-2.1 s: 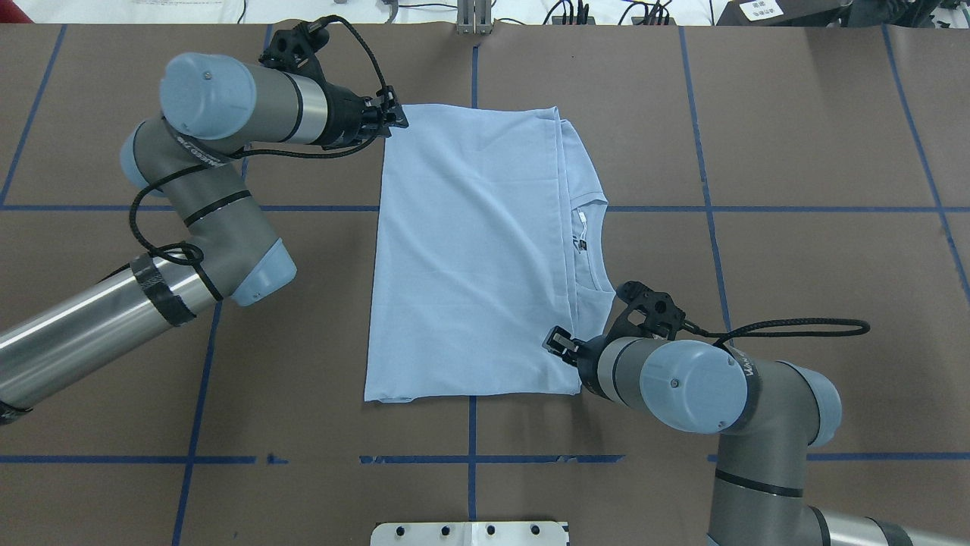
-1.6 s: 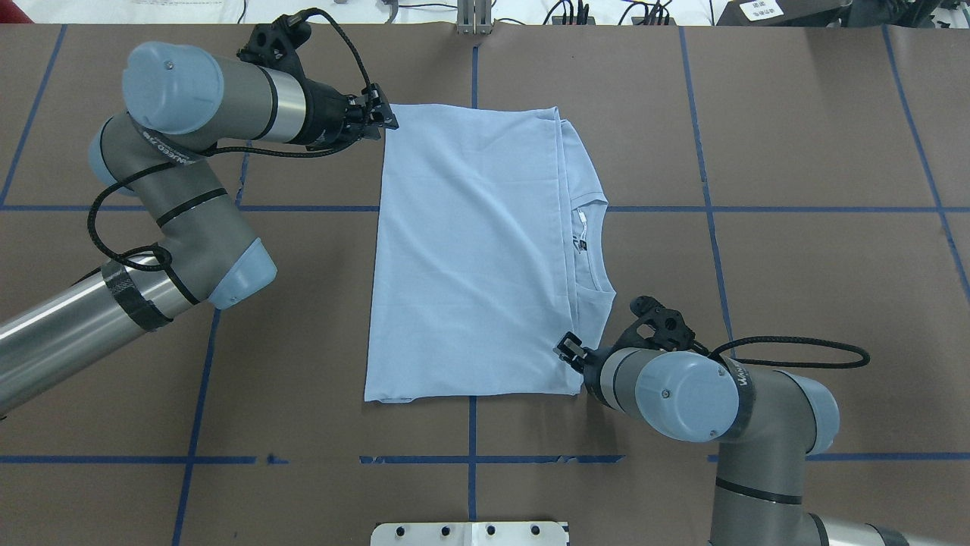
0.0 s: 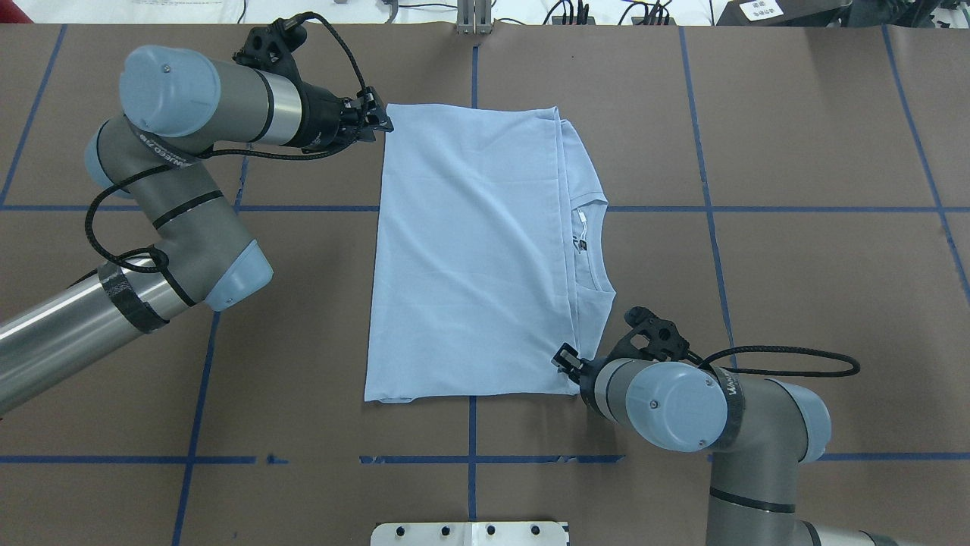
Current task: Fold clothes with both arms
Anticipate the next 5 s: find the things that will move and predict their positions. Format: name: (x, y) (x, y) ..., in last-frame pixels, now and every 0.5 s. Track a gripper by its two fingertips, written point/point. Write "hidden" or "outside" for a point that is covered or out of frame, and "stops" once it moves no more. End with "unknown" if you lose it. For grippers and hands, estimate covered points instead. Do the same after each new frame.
robot's left gripper: (374, 134)/(391, 124) (371, 135)/(388, 125) (363, 139)/(380, 129) (358, 142)/(374, 133) (356, 143)/(373, 133) (356, 143)/(372, 133) (353, 146)/(369, 136) stops
robot's right gripper: (564, 365)/(593, 388) (565, 367)/(591, 388) (564, 366)/(589, 385) (575, 373)/(578, 375) (573, 370)/(581, 377) (568, 363)/(591, 381) (568, 364)/(590, 381) (568, 365)/(591, 383) (572, 369)/(586, 381) (575, 373)/(576, 373) (575, 371)/(575, 372)

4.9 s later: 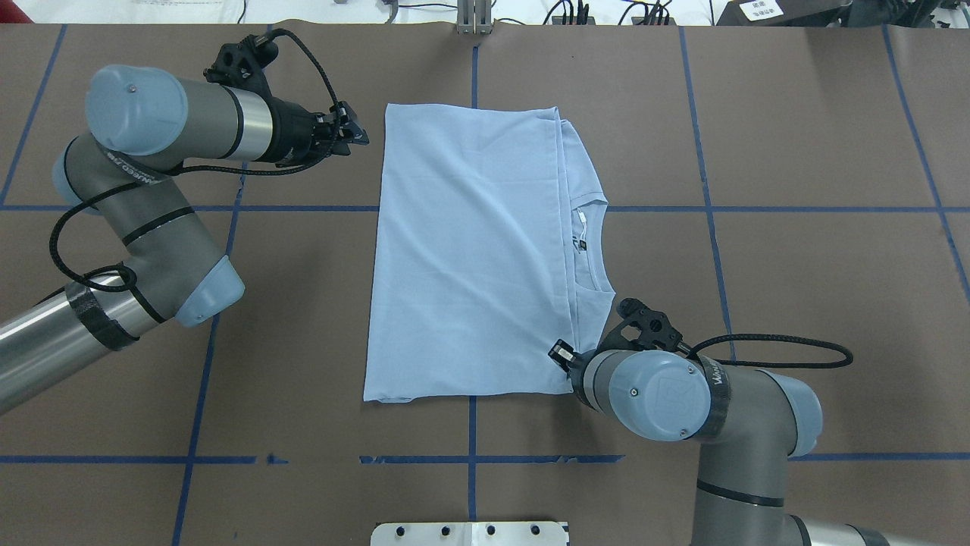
light blue T-shirt: (485, 255) (486, 255) (491, 262) (493, 264) (493, 264) (493, 265) (493, 288) (493, 311) (491, 298) (489, 283) (488, 277)
robot's left gripper: (349, 147)/(366, 137) (348, 150)/(365, 139) (345, 194)/(361, 181) (361, 318)/(382, 303) (364, 392)/(389, 376) (371, 414)/(394, 400) (388, 408)/(389, 407) (387, 446)/(388, 445) (380, 424)/(381, 423) (368, 288)/(369, 287) (368, 238)/(369, 237)
robot's right gripper: (575, 371)/(575, 372) (580, 373)/(580, 373) (589, 380)/(590, 380) (590, 383)/(590, 383) (589, 384)/(589, 384) (589, 385)/(589, 385) (588, 386)/(589, 386) (597, 422)/(598, 423) (614, 398)/(614, 398) (586, 268)/(586, 268) (572, 228)/(572, 228)

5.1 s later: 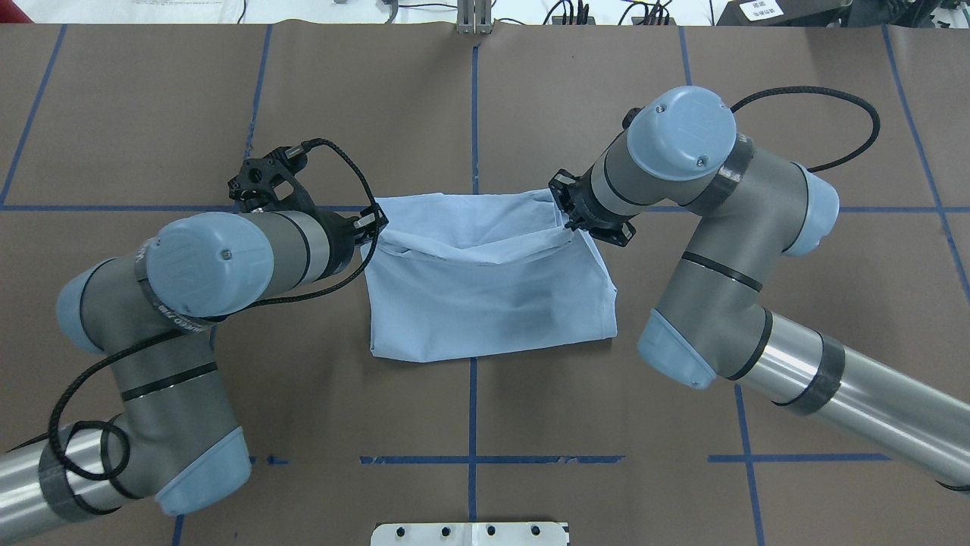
light blue T-shirt: (488, 276) (471, 250) stops
robot's left gripper: (368, 230)/(369, 230) (352, 160)/(354, 159) (324, 144)/(370, 132) (204, 119)/(258, 120) outside outside outside outside outside outside outside
robot's right gripper: (571, 224)/(571, 224) (556, 179)/(564, 183) (591, 132)/(635, 148) (704, 120)/(755, 136) (908, 126)/(967, 127) outside outside stops

